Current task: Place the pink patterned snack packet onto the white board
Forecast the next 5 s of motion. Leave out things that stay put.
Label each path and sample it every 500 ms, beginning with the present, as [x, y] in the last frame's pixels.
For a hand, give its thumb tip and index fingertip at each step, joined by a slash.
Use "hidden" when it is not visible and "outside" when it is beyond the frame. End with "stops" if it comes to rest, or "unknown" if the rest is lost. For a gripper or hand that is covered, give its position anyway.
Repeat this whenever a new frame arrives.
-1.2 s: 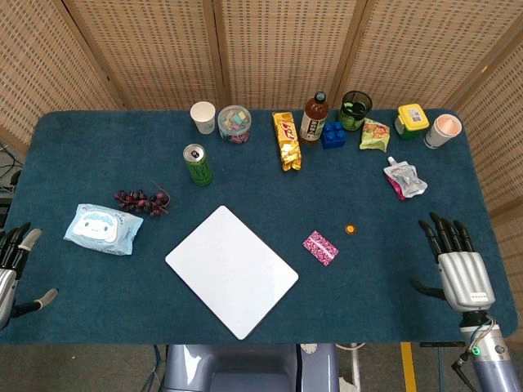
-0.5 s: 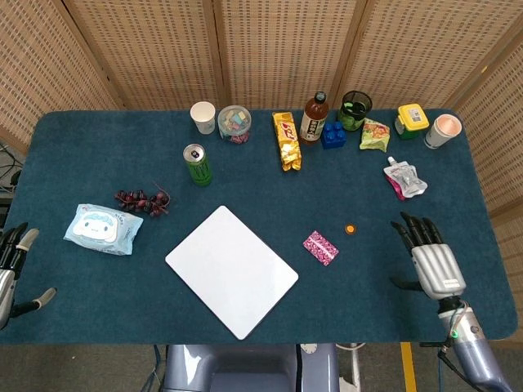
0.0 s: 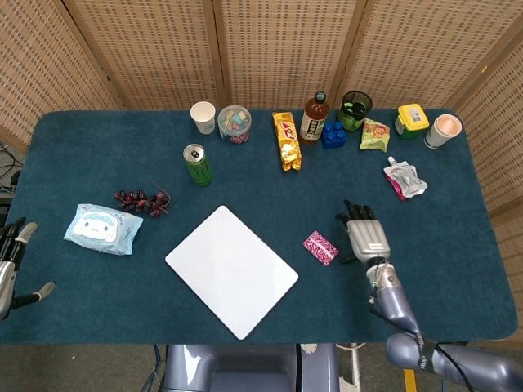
pink patterned snack packet: [320, 247] [320, 247] [321, 245] [322, 243] [322, 244] [317, 246] [292, 252] [265, 263] [261, 266] stops
left robot hand: [53, 283]/[35, 224] [54, 283]/[36, 224] [55, 283]/[38, 223] [56, 283]/[39, 224] [56, 283]/[39, 224] [56, 284]/[39, 224] [56, 284]/[39, 225] [55, 285]/[39, 225] [56, 285]/[40, 225] [59, 284]/[44, 225] [60, 284]/[46, 225]
right robot hand: [339, 261]/[337, 216] [318, 260]/[312, 219] [322, 257]/[319, 218] [328, 255]/[326, 219] [328, 255]/[328, 223] [324, 257]/[326, 227] [299, 263]/[299, 232] [273, 273]/[267, 229] [293, 258]/[286, 208] [336, 243]/[333, 204] [346, 239]/[343, 209]

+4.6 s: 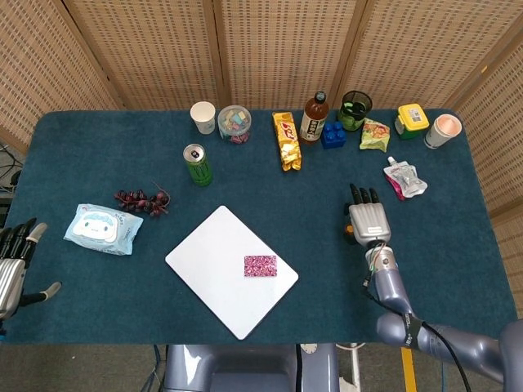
small round orange magnet: [350, 229] hidden [350, 229] [350, 229] [349, 230] [337, 232] [284, 254] hidden hidden hidden [264, 268]
right robot hand: [348, 239]/[346, 205] [346, 239]/[342, 210] [350, 238]/[349, 215] [351, 236]/[350, 218] [350, 237]/[349, 219] [339, 239]/[336, 220] [286, 264]/[279, 239] [269, 271]/[262, 245] [266, 276]/[259, 248] [263, 280]/[254, 243] [296, 260]/[288, 216]

